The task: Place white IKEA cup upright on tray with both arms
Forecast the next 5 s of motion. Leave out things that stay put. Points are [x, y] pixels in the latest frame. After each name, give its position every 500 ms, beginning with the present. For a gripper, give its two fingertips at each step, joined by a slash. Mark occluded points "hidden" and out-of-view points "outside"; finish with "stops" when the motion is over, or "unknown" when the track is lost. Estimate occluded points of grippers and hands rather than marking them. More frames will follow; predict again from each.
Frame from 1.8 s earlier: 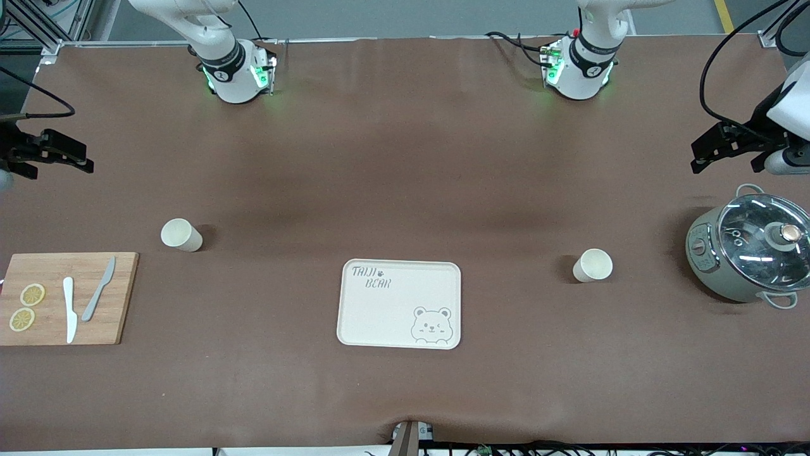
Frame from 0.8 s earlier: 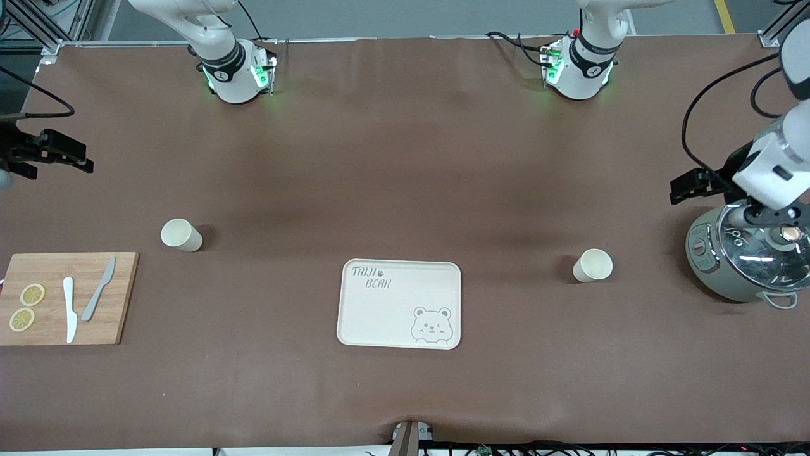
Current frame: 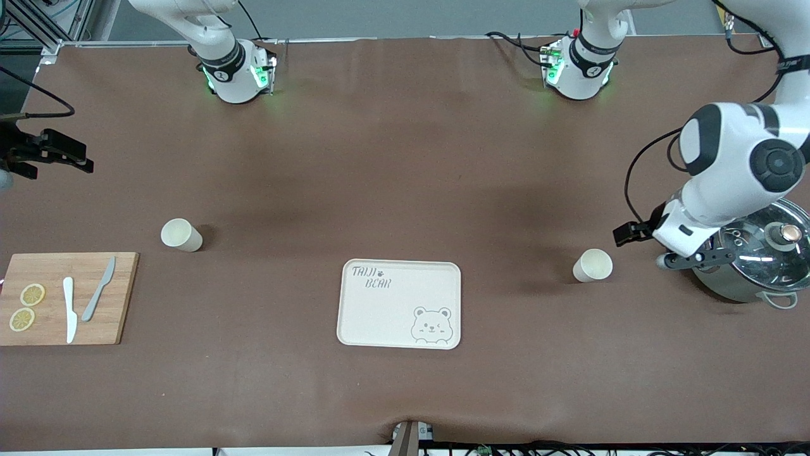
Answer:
white cup: [592, 265] [592, 265] [592, 265] [591, 267] [566, 274] [529, 284] [481, 282] [446, 279] [439, 280] stops
robot's left gripper: [618, 244]/[657, 240] [595, 258]/[628, 254] [594, 261]/[616, 259] [601, 264]/[602, 264] [586, 275]/[587, 275] [540, 282]/[541, 282] [491, 280]/[492, 279] [453, 272]/[454, 272] [448, 276]/[449, 275] [436, 290]/[459, 278] [453, 304]/[484, 285]
robot's right gripper: [39, 174]/[91, 168] [39, 175]/[90, 170] [44, 184]/[94, 178] [45, 184]/[96, 178] [71, 195]/[117, 189] [93, 210]/[134, 206] [89, 220]/[129, 218] [72, 249]/[112, 249] [83, 255]/[122, 255] [103, 249]/[138, 250] [120, 240]/[152, 243]

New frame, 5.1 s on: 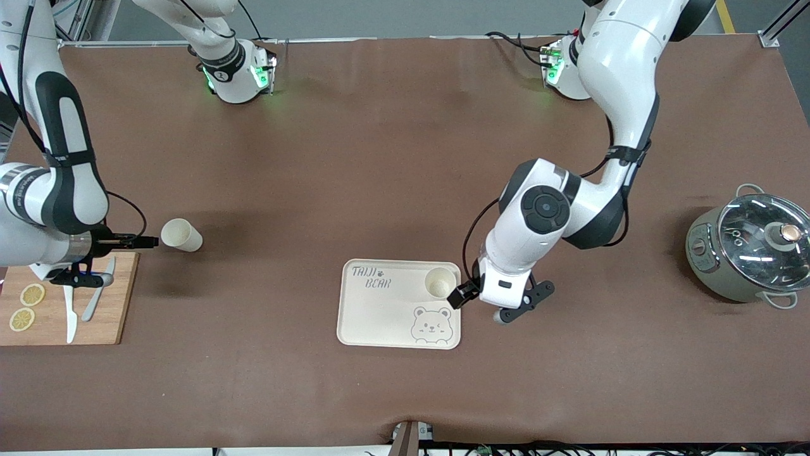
white cup: [181, 234] [181, 234] [182, 233] [184, 231] [187, 237] [216, 251] [264, 261] [314, 268] [355, 272] [362, 275] [361, 275]
robot's left gripper: [456, 304]/[487, 284] [495, 311]/[524, 287] [555, 305]/[589, 281] [615, 294]/[654, 275] [651, 276]/[695, 261] [687, 248]/[735, 236] [722, 199]/[775, 189] [720, 180]/[775, 172] [722, 183]/[777, 175] [716, 190]/[771, 183] [716, 190]/[770, 183]
robot's right gripper: [123, 239]/[155, 242] [138, 233]/[168, 235] [152, 229]/[174, 230] [170, 228]/[172, 228] [170, 230]/[171, 230] [201, 244]/[203, 244] [261, 249]/[262, 250] [310, 254]/[310, 255] [357, 259]/[358, 261] [360, 263]/[361, 265] [359, 259]/[363, 269]

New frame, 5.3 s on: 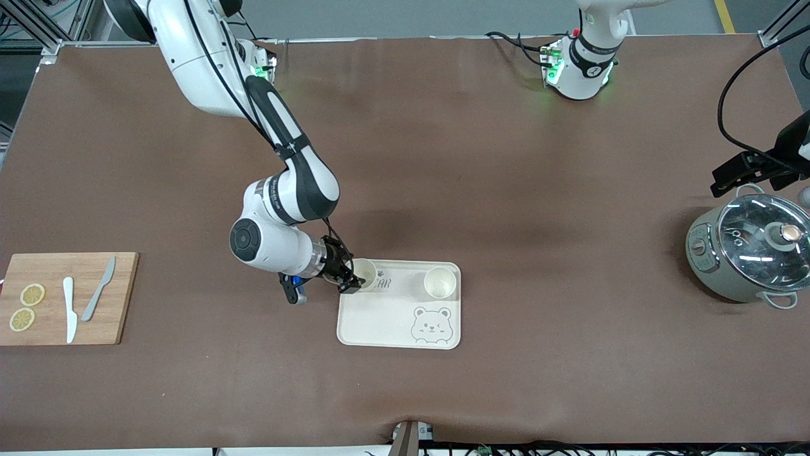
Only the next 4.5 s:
robot's left gripper: [716, 193]/[770, 186] [715, 196]/[770, 189] [716, 196]/[770, 190] [707, 196]/[762, 191] [707, 196]/[761, 191] [708, 196]/[763, 191] [684, 188]/[739, 186] [674, 175]/[729, 174] [678, 166]/[734, 165] [681, 167]/[737, 165]
robot's right gripper: [352, 258]/[363, 281] [331, 253]/[348, 284] [281, 258]/[301, 289] [223, 243]/[247, 275] [114, 220]/[145, 243] [45, 171]/[88, 184] [40, 160]/[90, 163] [42, 169]/[95, 167] [41, 163]/[92, 161] [39, 162]/[90, 160]

